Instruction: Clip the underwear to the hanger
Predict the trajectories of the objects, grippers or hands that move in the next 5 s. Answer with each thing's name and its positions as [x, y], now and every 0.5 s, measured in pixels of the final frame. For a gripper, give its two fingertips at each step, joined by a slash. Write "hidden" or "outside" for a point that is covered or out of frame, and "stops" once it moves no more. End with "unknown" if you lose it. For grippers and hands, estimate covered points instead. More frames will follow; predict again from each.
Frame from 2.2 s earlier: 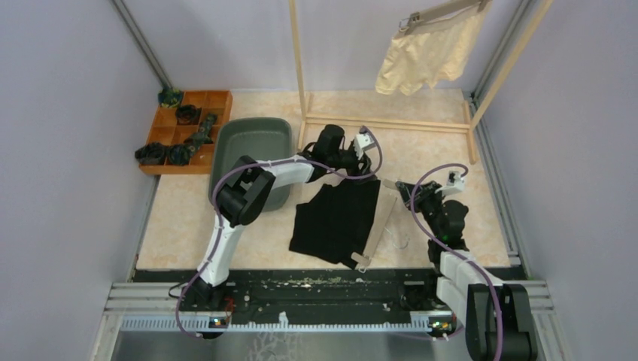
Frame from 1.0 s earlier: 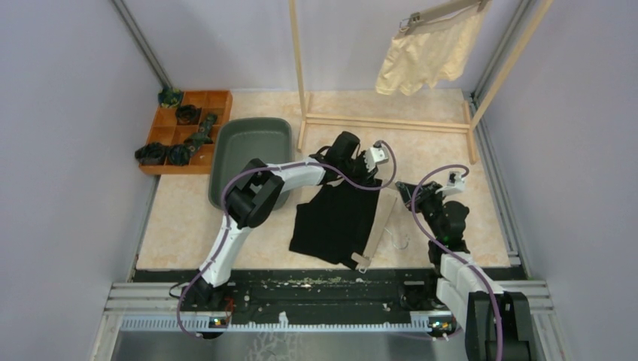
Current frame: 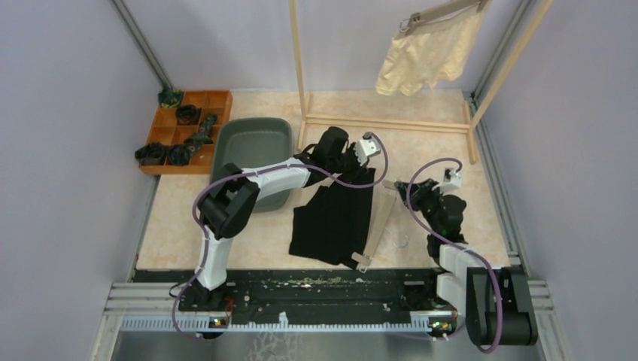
black underwear: [336, 219] [336, 218] [337, 217] [338, 217] [339, 216] [340, 215] [340, 214] [340, 214] [340, 210] [340, 205] [341, 203]
wooden clip hanger: [379, 225] [379, 224] [379, 222] [379, 220] [379, 217] [379, 215] [379, 214] [379, 214] [378, 208] [378, 202] [379, 200]
robot's left gripper: [367, 170]/[367, 170] [369, 169]/[369, 169] [371, 167]/[371, 167] [373, 165]/[373, 165] [377, 163]/[377, 163] [380, 165]/[380, 165] [380, 165]/[380, 165] [381, 166]/[381, 166] [375, 158]/[375, 158] [368, 151]/[368, 151] [370, 149]/[370, 149]
robot's right gripper: [399, 183]/[400, 183] [397, 182]/[398, 182] [394, 178]/[395, 178] [392, 176]/[393, 176] [392, 171]/[393, 171] [391, 171]/[392, 171] [391, 171]/[392, 171] [386, 169]/[396, 170] [393, 165]/[407, 166] [387, 184]/[399, 187] [381, 196]/[392, 199]

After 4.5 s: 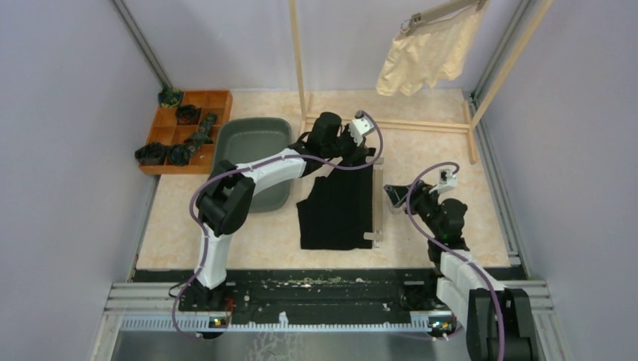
black underwear: [340, 204] [342, 203] [342, 200] [343, 195] [343, 193] [342, 191] [340, 187] [339, 187] [342, 193] stops
wooden clip hanger: [378, 201] [379, 200] [380, 198] [380, 191] [379, 189] [378, 187] [377, 183] [375, 183] [371, 185] [379, 186] [379, 186]
robot's left gripper: [368, 151]/[368, 151] [370, 149]/[370, 149] [370, 146]/[370, 146] [369, 138]/[369, 138] [368, 138]/[368, 138] [365, 135]/[365, 135] [365, 133]/[365, 133] [361, 131]/[361, 131] [336, 126]/[351, 135] [336, 126]/[351, 134] [344, 138]/[358, 146]
robot's right gripper: [386, 186]/[398, 189] [381, 196]/[392, 199] [380, 199]/[391, 201] [379, 203]/[389, 207] [376, 200]/[385, 203] [374, 199]/[380, 201] [372, 198]/[376, 199] [372, 196]/[376, 197] [379, 189]/[379, 189] [379, 194]/[382, 194] [380, 191]/[392, 193]

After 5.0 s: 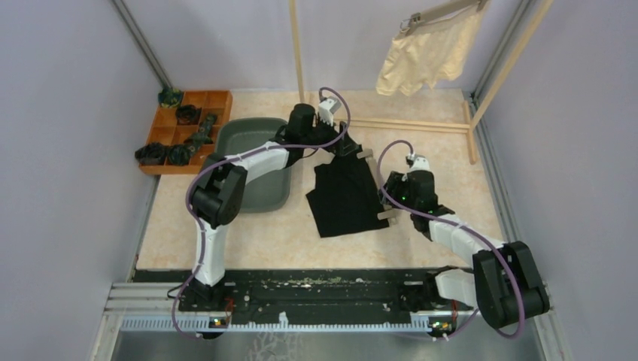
black underwear: [346, 194] [346, 194] [346, 194] [343, 189] [341, 188] [339, 187] [335, 187] [333, 186] stops
wooden clip hanger: [379, 186] [379, 186] [379, 186] [381, 183] [377, 180] [373, 177] [363, 176] [360, 174] [359, 172] stops
robot's left gripper: [344, 139]/[358, 146] [347, 150]/[364, 156] [345, 151]/[362, 156] [339, 156]/[356, 161] [348, 166]/[360, 167] [356, 169]/[366, 168] [357, 168]/[366, 165] [356, 165]/[365, 162] [359, 164]/[361, 164] [359, 163]/[359, 163] [353, 158]/[353, 158]
robot's right gripper: [379, 191]/[391, 193] [381, 195]/[395, 195] [379, 197]/[393, 197] [382, 196]/[386, 196] [381, 188]/[386, 188] [374, 191]/[379, 190] [366, 189]/[371, 188] [362, 189]/[368, 188] [362, 187]/[367, 186] [363, 185]/[368, 184] [369, 177]/[385, 175]

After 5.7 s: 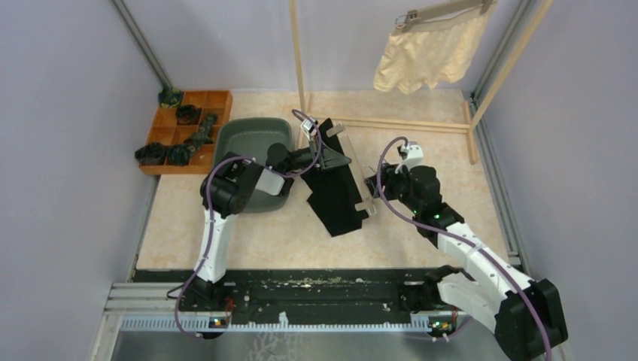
black underwear: [334, 182] [333, 177] [334, 174] [337, 172] [341, 172] [346, 157] [352, 123] [352, 88] [343, 52] [337, 21] [352, 15]
wooden clip hanger: [357, 169] [356, 163] [356, 161] [356, 158] [360, 158] [362, 143] [363, 109] [361, 75] [354, 40] [350, 9] [366, 5]
robot's left gripper: [350, 160]/[350, 160] [349, 153]/[349, 153] [350, 150]/[350, 150] [352, 149]/[352, 149] [354, 148]/[353, 148] [351, 152]/[349, 148] [337, 160]/[336, 159] [324, 170]/[328, 172] [317, 180]/[322, 183] [313, 182]/[318, 185] [308, 182]/[314, 186]
robot's right gripper: [367, 179]/[379, 177] [366, 180]/[376, 178] [362, 180]/[369, 178] [359, 179]/[364, 178] [362, 179]/[362, 178] [371, 180]/[372, 180] [375, 144]/[375, 144] [360, 97]/[361, 97] [351, 55]/[352, 55] [347, 33]/[348, 33] [367, 13]/[368, 13]

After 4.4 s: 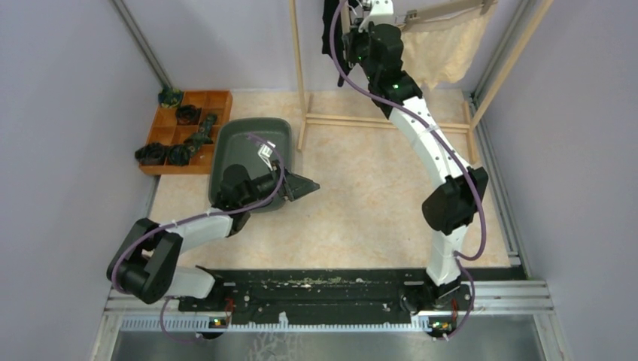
black underwear: [335, 22] [350, 16] [364, 10] [375, 10] [385, 10] [384, 8] [384, 6] [383, 8] [383, 9] [384, 9] [374, 17]
wooden clip hanger: [348, 10] [364, 6] [379, 2] [387, 2] [395, 2] [395, 2] [395, 1] [394, 2] [394, 2] [394, 2] [390, 5]
cream underwear: [432, 52] [432, 50] [434, 48] [445, 45] [456, 42] [457, 43] [457, 42] [458, 42] [459, 43] [457, 45] [456, 51]
wooden clip hanger: [448, 10] [449, 8] [452, 7] [464, 4] [475, 2] [476, 3] [476, 2] [477, 2] [478, 3] stops
robot's left gripper: [314, 182]/[319, 186] [309, 183]/[315, 186] [305, 182]/[312, 186] [303, 184]/[311, 188] [303, 184]/[311, 188] [303, 184]/[312, 187] [303, 184]/[312, 187] [303, 183]/[312, 187] [303, 183]/[311, 186] [302, 182]/[310, 186] [300, 175]/[309, 179]
robot's right gripper: [346, 35]/[346, 35] [365, 13]/[366, 13] [373, 6]/[374, 6] outside outside outside outside outside outside outside [388, 7]/[389, 8]

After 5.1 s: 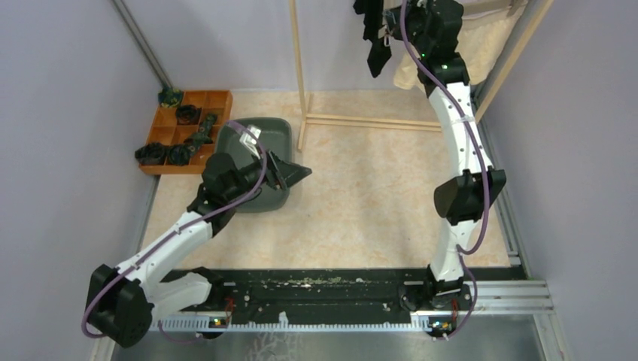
black underwear: [372, 18] [364, 37] [357, 57] [356, 99] [355, 113] [350, 113] [345, 113] [341, 120] [346, 125] stops
wooden clip hanger: [389, 6] [380, 20] [369, 35] [360, 74] [355, 90] [351, 94] [347, 98] [346, 108] stops
cream underwear: [456, 52] [457, 53] [456, 54] [458, 55] [456, 57] [454, 61] [452, 65] stops
wooden clip hanger: [477, 8] [476, 9] [475, 11] [473, 12] [472, 15] [471, 18] [471, 21] [471, 23] [472, 22] stops
robot's left gripper: [301, 166]/[311, 170] [313, 120]/[325, 123] [331, 77]/[340, 76] [336, 66]/[343, 64] [338, 78]/[346, 72] [339, 78]/[346, 73] [344, 75]/[346, 73] [346, 83]/[347, 80] stops
robot's right gripper: [386, 13]/[387, 13] [380, 34]/[381, 34] [375, 59]/[376, 59] [368, 97]/[369, 97] [358, 116]/[359, 115] [355, 119]/[356, 119] [354, 125]/[355, 125] [350, 120]/[356, 118] [348, 116]/[360, 112] [348, 129]/[359, 126] [352, 128]/[353, 128]

